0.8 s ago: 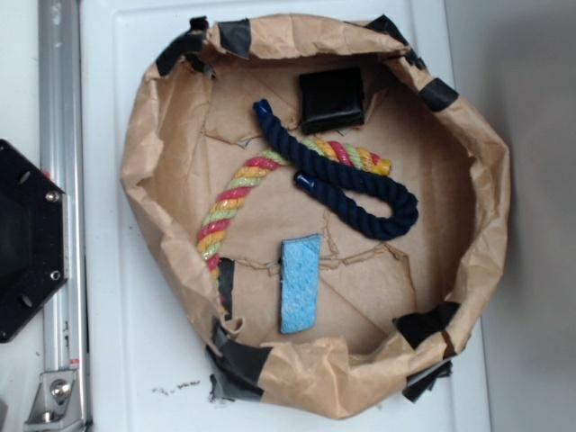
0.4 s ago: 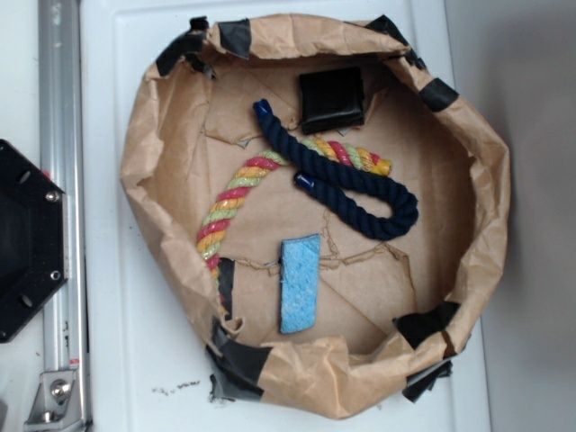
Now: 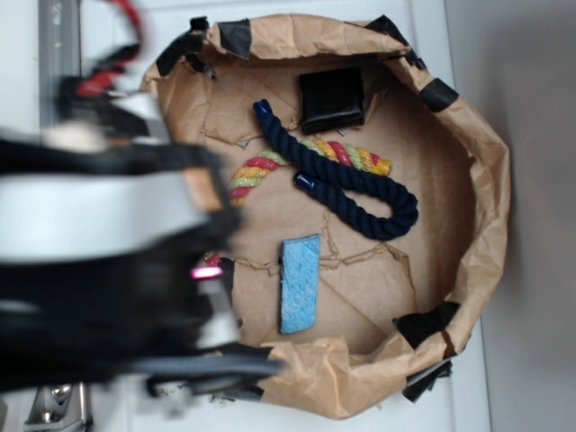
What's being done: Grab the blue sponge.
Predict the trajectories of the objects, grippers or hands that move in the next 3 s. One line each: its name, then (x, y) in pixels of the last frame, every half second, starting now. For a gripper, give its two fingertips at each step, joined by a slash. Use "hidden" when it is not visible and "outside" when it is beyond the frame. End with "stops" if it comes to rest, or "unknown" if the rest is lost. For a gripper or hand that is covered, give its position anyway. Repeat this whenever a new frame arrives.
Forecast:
blue sponge: (300, 283) (300, 283) (300, 283) (303, 286) (311, 264) (320, 206) (329, 147)
black robot gripper: (148, 270)/(225, 266) (264, 229)/(356, 229) (255, 247)/(336, 251) (269, 266)/(328, 272) (290, 257)/(331, 260) (300, 202)/(341, 200) (311, 147)/(351, 140)

